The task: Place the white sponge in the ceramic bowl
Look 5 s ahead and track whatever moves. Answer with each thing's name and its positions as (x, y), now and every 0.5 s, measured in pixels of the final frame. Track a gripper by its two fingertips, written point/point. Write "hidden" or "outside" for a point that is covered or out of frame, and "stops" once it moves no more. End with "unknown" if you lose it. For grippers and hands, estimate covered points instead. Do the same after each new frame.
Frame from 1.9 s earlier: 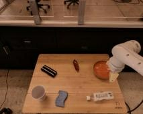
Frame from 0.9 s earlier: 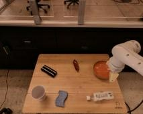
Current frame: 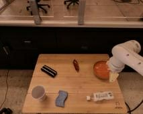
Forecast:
robot's right gripper: (110, 83)/(106, 67) (110, 83)/(106, 67) (110, 83)/(106, 67) (101, 84)/(96, 68) (95, 84)/(88, 69) (89, 85)/(81, 71) (84, 86)/(75, 73) (81, 87)/(70, 75) (78, 87)/(66, 77) (76, 88)/(63, 79) (74, 90)/(60, 84)

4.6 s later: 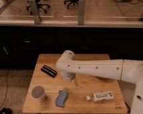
blue wavy sponge: (61, 98) (61, 98) (61, 98) (61, 98) (61, 98) (61, 98) (62, 98) (62, 98) (64, 97) (64, 95) (65, 92)
robot's right gripper: (76, 88)/(63, 80) (73, 91)/(59, 84) (71, 94)/(57, 88) (70, 95)/(57, 90) (70, 96)/(56, 90) (71, 97)/(58, 91) (70, 97)/(59, 92) (68, 95)/(62, 92) (67, 90)/(65, 89) (70, 89)/(63, 86) (71, 87)/(63, 84)

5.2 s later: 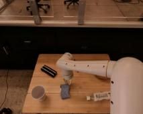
robot's right gripper: (70, 86)/(66, 84) (71, 85)/(68, 83) (75, 87)/(65, 83) (72, 86)/(67, 84) (74, 88)/(67, 85) (75, 86)/(66, 83) (75, 88)/(65, 85) (77, 88)/(64, 85) (75, 91)/(61, 87) (74, 92)/(60, 88) (74, 93)/(61, 89)

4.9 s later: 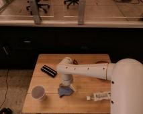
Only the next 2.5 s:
robot's right gripper: (74, 93)/(61, 89) (73, 93)/(61, 90) (69, 92)/(64, 91) (68, 92)/(66, 91) (68, 91)/(67, 91) (70, 90)/(68, 90)

